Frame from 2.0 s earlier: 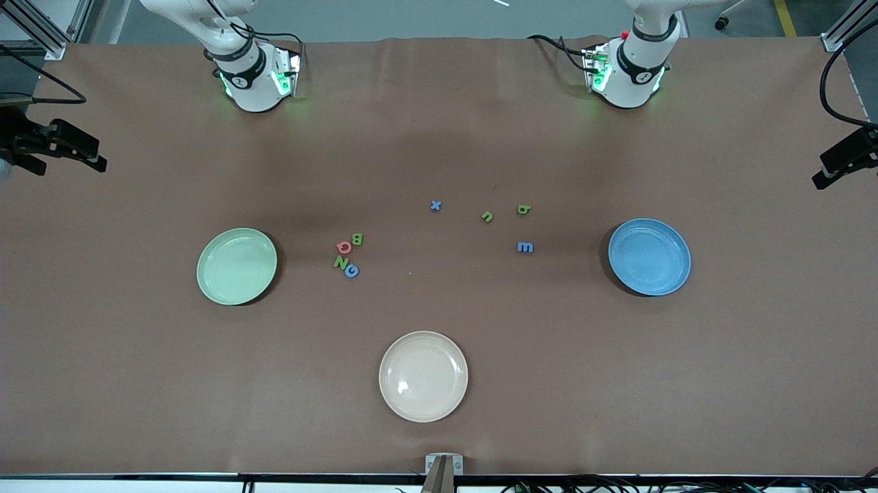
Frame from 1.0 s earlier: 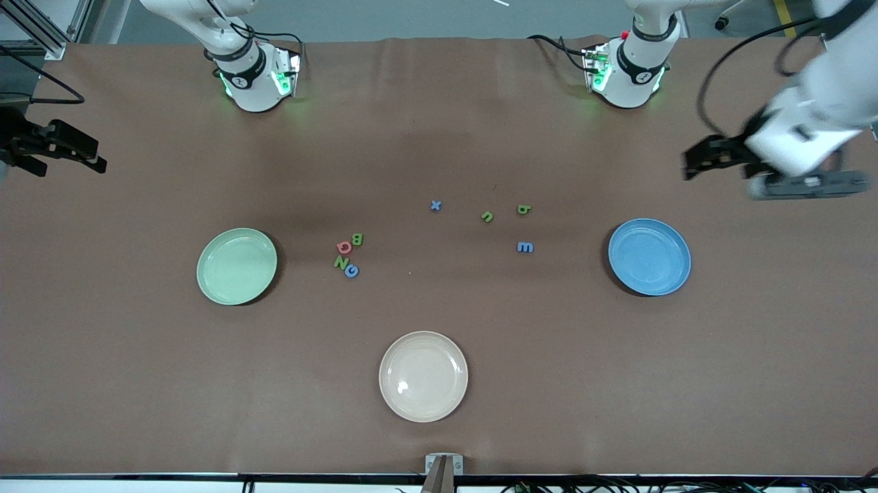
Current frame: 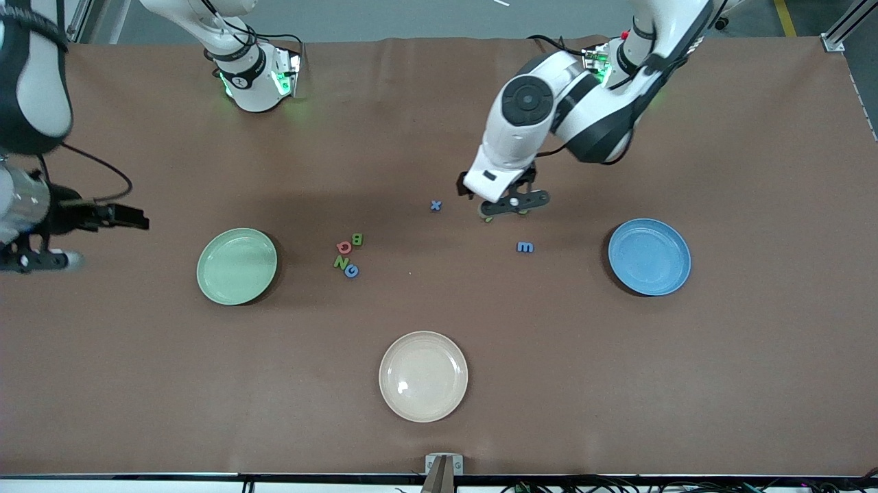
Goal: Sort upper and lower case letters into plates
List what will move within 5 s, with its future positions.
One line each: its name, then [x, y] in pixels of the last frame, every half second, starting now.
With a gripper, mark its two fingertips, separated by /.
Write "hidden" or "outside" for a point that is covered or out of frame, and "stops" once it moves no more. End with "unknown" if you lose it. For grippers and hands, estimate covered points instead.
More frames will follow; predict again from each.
robot's left gripper: [472, 196]/[512, 188] [436, 195]/[473, 191] [430, 199]/[464, 197] [421, 208]/[454, 207] [423, 206]/[449, 205] [423, 202]/[446, 202] [426, 204]/[445, 205] [429, 205]/[442, 205] [431, 206]/[440, 206] [453, 222]/[463, 221] [519, 229]/[530, 229]
robot's right gripper: [98, 225]/[145, 222] [182, 260]/[223, 260] [279, 261]/[317, 263] [310, 273]/[346, 275] [319, 281]/[350, 282] [337, 279]/[367, 279] [338, 279]/[368, 278] [339, 280]/[369, 279] [339, 279]/[368, 278] [338, 273]/[365, 272] [346, 272]/[359, 272]

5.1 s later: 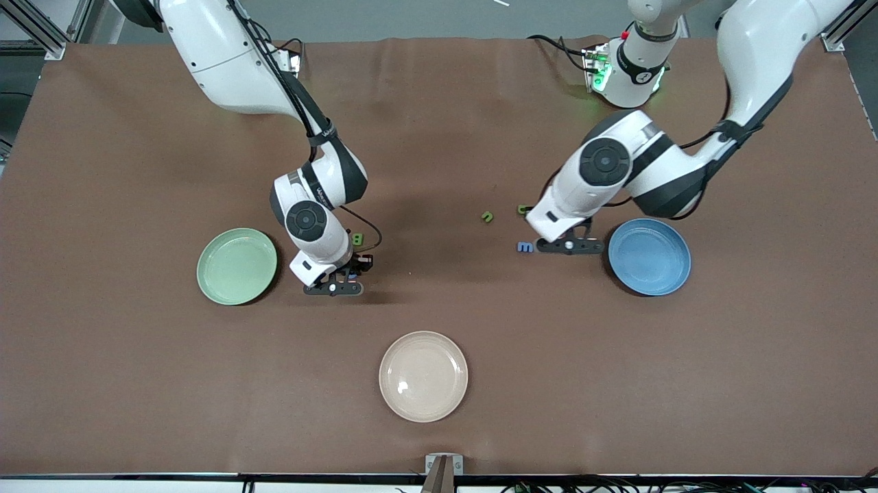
robot's left gripper: [542, 227]/[553, 227] [594, 227]/[606, 228] [621, 232]/[632, 235] [635, 238]/[645, 240] [635, 237]/[645, 239] [624, 238]/[651, 245] [572, 239]/[609, 245] [510, 241]/[546, 240] [506, 241]/[541, 239] [513, 248]/[540, 246] [514, 247]/[537, 246]
robot's right gripper: [346, 272]/[359, 272] [332, 275]/[345, 274] [266, 265]/[280, 263] [232, 258]/[245, 255] [230, 254]/[243, 251] [240, 249]/[252, 246] [239, 250]/[254, 245] [227, 252]/[260, 245] [271, 252]/[306, 250] [318, 259]/[350, 262] [329, 264]/[351, 266]

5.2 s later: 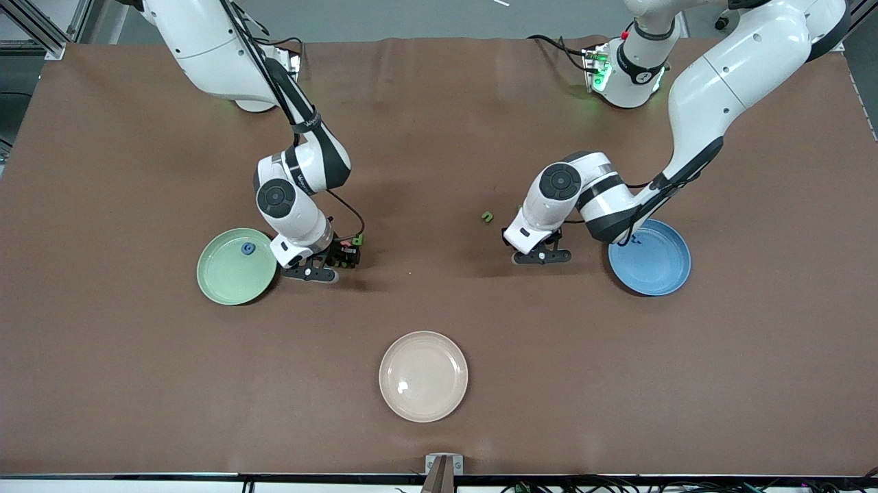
green letter N: [343, 262] hidden hidden hidden hidden hidden hidden hidden [257, 264] [257, 264] hidden
robot's left gripper: [515, 247]/[533, 246] [516, 248]/[530, 249] [530, 256]/[545, 257] [599, 257]/[616, 259] [650, 252]/[667, 255] [654, 248]/[669, 252] [656, 247]/[671, 251] [649, 247]/[673, 254] [618, 243]/[656, 248] [558, 227]/[595, 227] [509, 213]/[544, 211]
robot's right gripper: [332, 263]/[354, 265] [334, 263]/[351, 264] [334, 260]/[346, 262] [287, 259]/[300, 259] [251, 257]/[265, 257] [247, 262]/[259, 261] [247, 265]/[260, 265] [241, 266]/[265, 265] [237, 255]/[275, 256] [289, 241]/[323, 253] [300, 237]/[328, 259]

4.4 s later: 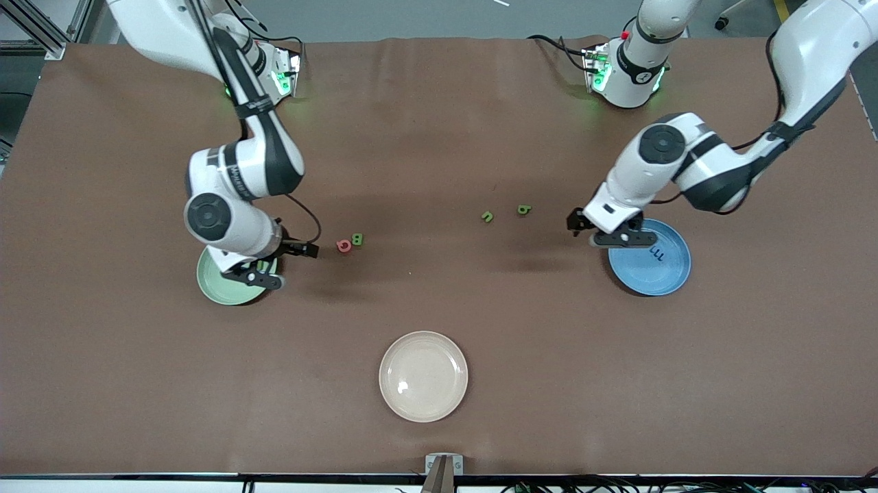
robot's left gripper: [574, 233]/[611, 233] [515, 213]/[550, 212] [503, 209]/[537, 207] [500, 208]/[533, 207] [503, 210]/[535, 209] [507, 209]/[532, 208] [510, 209]/[529, 208] [511, 210]/[525, 209] [515, 216]/[528, 216] [543, 254]/[557, 254] [627, 270]/[642, 271]
robot's right gripper: [277, 245]/[312, 253] [304, 235]/[332, 256] [298, 239]/[324, 262] [317, 234]/[336, 261] [334, 237]/[350, 262] [337, 240]/[350, 260] [343, 242]/[353, 257] [345, 245]/[352, 255] [318, 246]/[328, 254] [273, 248]/[285, 253] [221, 252]/[234, 254]

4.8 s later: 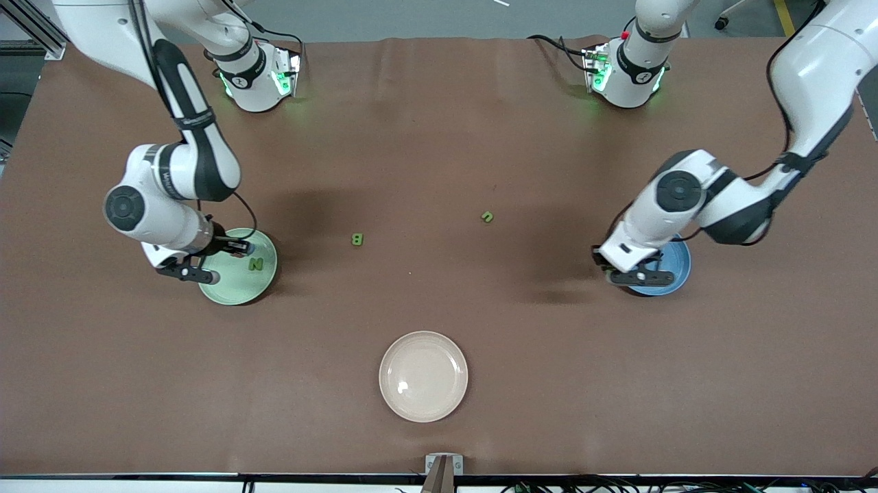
robot's left gripper: [606, 268]/[621, 268] [643, 268]/[658, 269] [642, 260]/[656, 262] [640, 259]/[655, 261] [634, 258]/[662, 261] [613, 237]/[653, 240] [523, 220]/[562, 217] [480, 226]/[515, 219] [472, 227]/[503, 220] [475, 218]/[500, 213] [477, 222]/[501, 217]
robot's right gripper: [233, 250]/[246, 252] [218, 254]/[231, 255] [221, 255]/[234, 257] [219, 256]/[236, 258] [210, 250]/[243, 255] [265, 239]/[301, 241] [320, 237]/[355, 238] [334, 243]/[366, 244] [340, 242]/[368, 243] stops

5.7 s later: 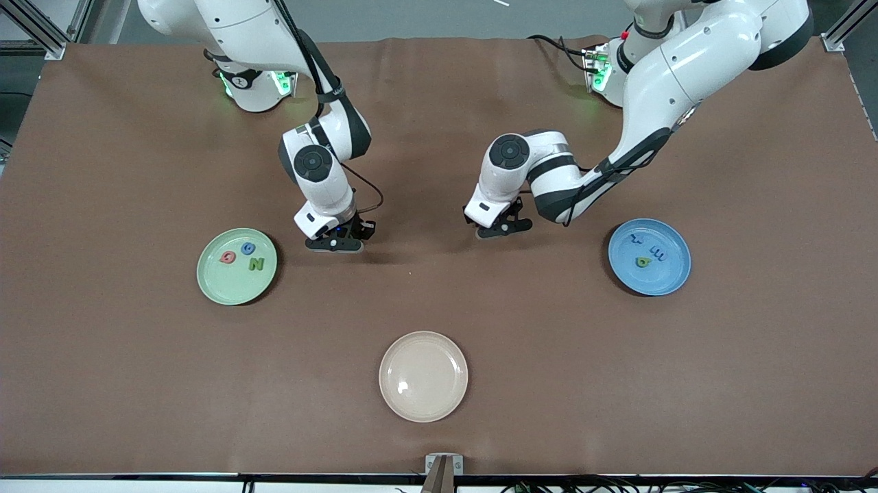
robot's left gripper: [476, 223]/[498, 219] [475, 221]/[495, 218] [477, 220]/[493, 218] [479, 220]/[492, 218] [481, 223]/[492, 222] [505, 257]/[517, 256] [587, 267]/[600, 267] [643, 260]/[655, 260] [646, 258]/[658, 259] [659, 270]/[672, 271] [654, 277]/[667, 278]
robot's right gripper: [351, 242]/[361, 242] [304, 249]/[315, 249] [230, 262]/[240, 260] [220, 272]/[230, 269] [225, 277]/[235, 275] [229, 277]/[239, 275] [227, 279]/[244, 275] [213, 274]/[247, 267] [176, 254]/[216, 252] [113, 225]/[162, 224] [74, 221]/[124, 222]

